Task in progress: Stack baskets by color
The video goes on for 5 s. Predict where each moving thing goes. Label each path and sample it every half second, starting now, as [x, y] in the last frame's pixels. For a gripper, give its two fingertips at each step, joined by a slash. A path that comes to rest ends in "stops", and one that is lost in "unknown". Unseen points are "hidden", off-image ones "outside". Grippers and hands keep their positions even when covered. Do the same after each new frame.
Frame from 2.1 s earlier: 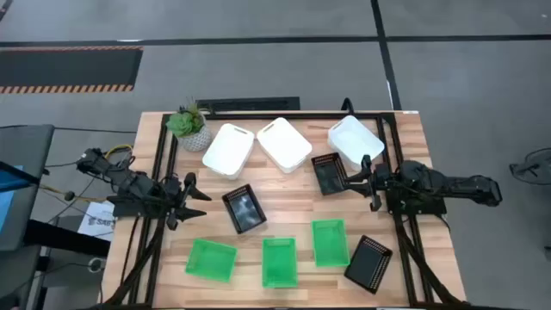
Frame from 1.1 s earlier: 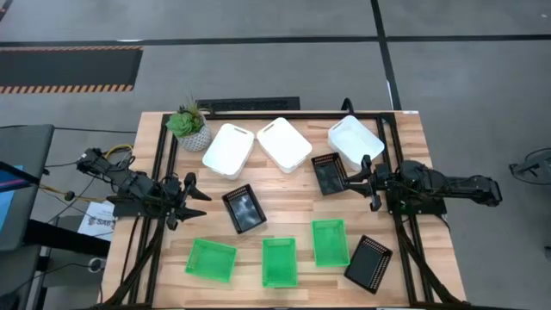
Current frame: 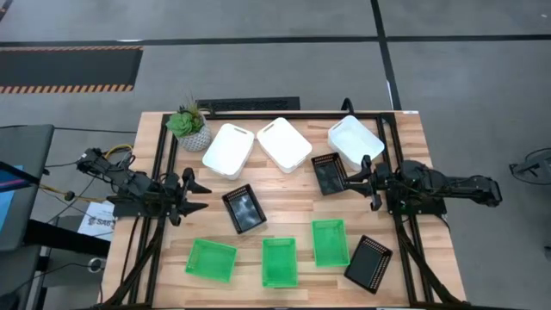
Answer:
black plastic basket: [368, 264] [368, 264] [368, 264] [368, 264] [368, 264] [368, 264] [367, 261] [365, 247] [363, 232] [347, 192] [340, 164]
green plastic basket: [330, 243] [330, 243] [330, 243] [330, 243] [330, 243] [330, 243] [329, 242] [323, 238] [317, 233] stops
robot's left gripper: [210, 193]/[207, 205] [206, 176]/[204, 186] [200, 169]/[195, 177] [188, 148]/[185, 156] [193, 159]/[199, 165] stops
robot's right gripper: [345, 186]/[343, 180] [346, 182]/[345, 177] [352, 175]/[350, 170] [363, 141]/[365, 134] [354, 173]/[362, 167] [373, 227]/[381, 218] [374, 249]/[381, 240] [376, 244]/[380, 239] [390, 232]/[391, 231] [359, 156]/[359, 156] [338, 145]/[338, 144]

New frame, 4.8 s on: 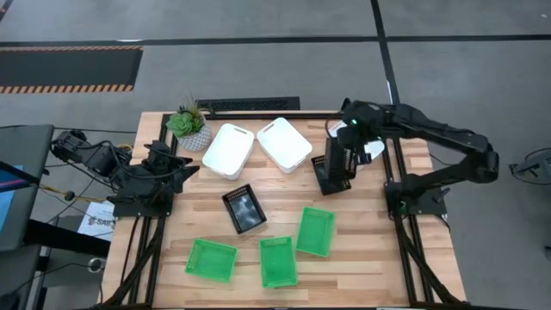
black plastic basket: [340, 159] [339, 171] [336, 177] stops
robot's right gripper: [341, 139]/[341, 139] [335, 154]/[335, 153] [332, 159]/[332, 157] [332, 161]/[330, 156] [305, 160]/[306, 148] [267, 182]/[272, 171] [255, 201]/[261, 192] [253, 200]/[259, 192] [250, 202]/[256, 193] [251, 202]/[257, 195] [255, 200]/[255, 199]

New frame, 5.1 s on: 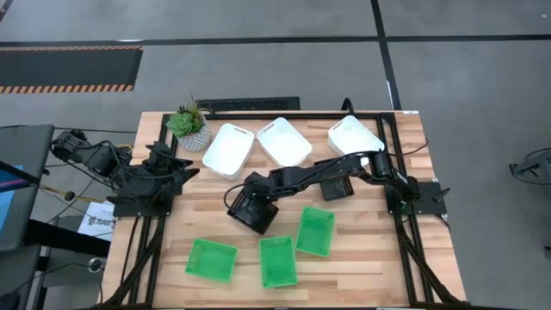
black plastic basket: [253, 211] [293, 191] [332, 171] [335, 177] [333, 180] stops
white plastic basket: [356, 142] [356, 142] [356, 142] [356, 142] [356, 142] [356, 142] [356, 142] [357, 142] [363, 140] [352, 118] [288, 121]
robot's right gripper: [256, 198]/[256, 198] [293, 162]/[293, 161] [341, 164]/[341, 164] [342, 170]/[344, 170] [337, 174]/[346, 171] [339, 151]/[349, 146] [338, 147]/[347, 141] [337, 154]/[344, 147] [346, 151]/[346, 151] [325, 126]/[325, 126] [274, 136]/[274, 136]

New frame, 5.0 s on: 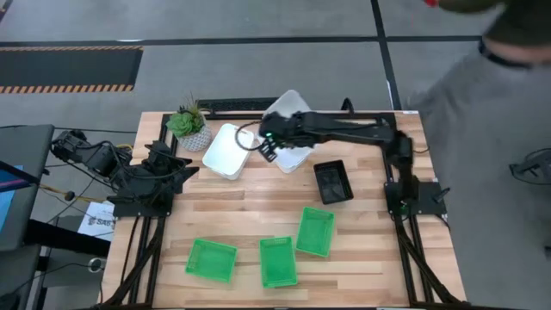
white plastic basket: [288, 121] [288, 128] [288, 135] [288, 138] stops
robot's right gripper: [274, 136]/[274, 136] [271, 147]/[271, 147] [271, 151]/[271, 151] [274, 151]/[276, 149] [271, 151]/[275, 146] [254, 164]/[255, 156] [232, 181]/[230, 169] [234, 180]/[232, 169] [222, 188]/[220, 178] [234, 170]/[233, 161] [240, 176]/[239, 167]

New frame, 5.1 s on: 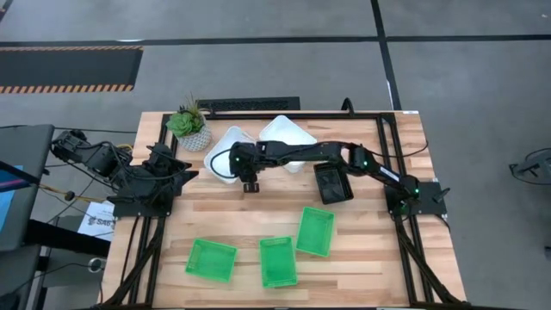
white plastic basket: [231, 154] [232, 166] [234, 164] [241, 161] [254, 151] [270, 138] [286, 126] [287, 131] [284, 133] stops
robot's right gripper: [239, 180]/[239, 171] [229, 196]/[227, 187] [246, 187]/[244, 178] [245, 182]/[245, 181] [238, 159]/[238, 159] [271, 131]/[271, 131] [276, 143]/[276, 143] [278, 146]/[278, 146] [271, 147]/[271, 147] [267, 148]/[269, 146] [267, 145]/[273, 139]

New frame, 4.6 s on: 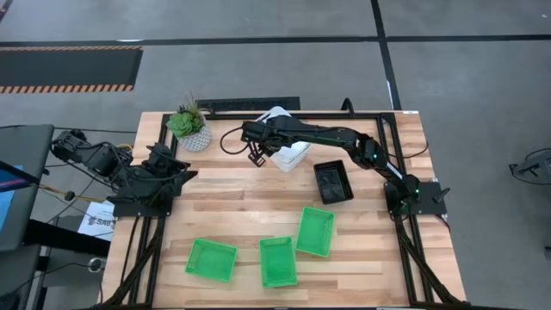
green plastic basket: [315, 232] [315, 232] [315, 232] [315, 232] [304, 222] [286, 205] [280, 201] stops
robot's right gripper: [267, 148]/[270, 145] [269, 143]/[275, 136] [296, 163]/[301, 154] [332, 232]/[338, 223] [330, 245]/[338, 239] [300, 198]/[305, 191] [281, 234]/[287, 228] [285, 248]/[291, 242] [282, 255]/[287, 249] stops

